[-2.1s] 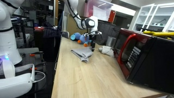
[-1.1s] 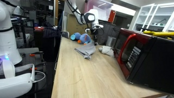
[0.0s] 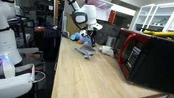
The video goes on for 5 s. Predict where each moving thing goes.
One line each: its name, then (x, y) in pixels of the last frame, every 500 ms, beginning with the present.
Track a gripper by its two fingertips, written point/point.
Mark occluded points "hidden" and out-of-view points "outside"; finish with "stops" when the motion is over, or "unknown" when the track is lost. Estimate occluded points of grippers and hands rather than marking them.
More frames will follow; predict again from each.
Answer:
grey cloth: (86, 51) (85, 51) (85, 52) (85, 52) (85, 52) (85, 52) (85, 52) (85, 52) (85, 52) stops
gripper: (94, 47)/(94, 46) (93, 48)/(93, 48) (90, 51)/(90, 51) (89, 54)/(88, 52) (88, 52)/(85, 47) (89, 43)/(86, 38) (85, 42)/(84, 40) (85, 46)/(85, 46) (84, 51)/(84, 51) (83, 54)/(83, 54) (81, 55)/(81, 55)

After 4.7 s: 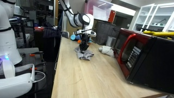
gripper: (82, 55)/(82, 55) (80, 56)/(80, 56) (78, 56)/(78, 56) (85, 56)/(81, 56) (89, 55)/(80, 53) (86, 57)/(77, 55) (83, 59)/(76, 57) (80, 58)/(78, 58) (83, 56)/(82, 55) (86, 49)/(86, 49) (89, 46)/(88, 46)

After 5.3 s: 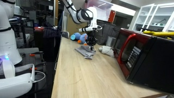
gripper: (91, 50)/(91, 50) (92, 54)/(92, 54) (92, 56)/(91, 56) (89, 56)/(88, 56) (89, 54)/(83, 51) (91, 47)/(84, 42) (86, 45)/(82, 42) (89, 48)/(88, 47) (84, 51)/(84, 51) (82, 53)/(82, 53) (82, 55)/(82, 55)

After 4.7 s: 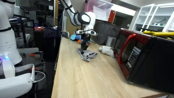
grey cloth: (87, 54) (87, 54) (87, 54) (86, 54) (86, 55) (84, 56) (83, 56) (84, 56) stops
gripper: (82, 54)/(82, 54) (83, 53)/(83, 53) (85, 45)/(85, 45) (86, 46)/(86, 46) (85, 51)/(85, 51) (80, 52)/(80, 52) (77, 52)/(77, 52) (81, 51)/(80, 51) (82, 51)/(82, 51) (80, 53)/(80, 53) (79, 55)/(78, 55)

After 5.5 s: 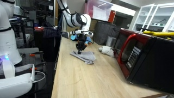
grey cloth: (85, 57) (87, 54) stops
gripper: (79, 55)/(79, 55) (82, 52)/(82, 52) (83, 50)/(83, 50) (85, 43)/(83, 42) (84, 37)/(80, 34) (84, 36)/(80, 33) (83, 35)/(79, 32) (86, 26)/(82, 23) (84, 18)/(80, 16) (85, 12)/(81, 10) (85, 9)/(80, 7)

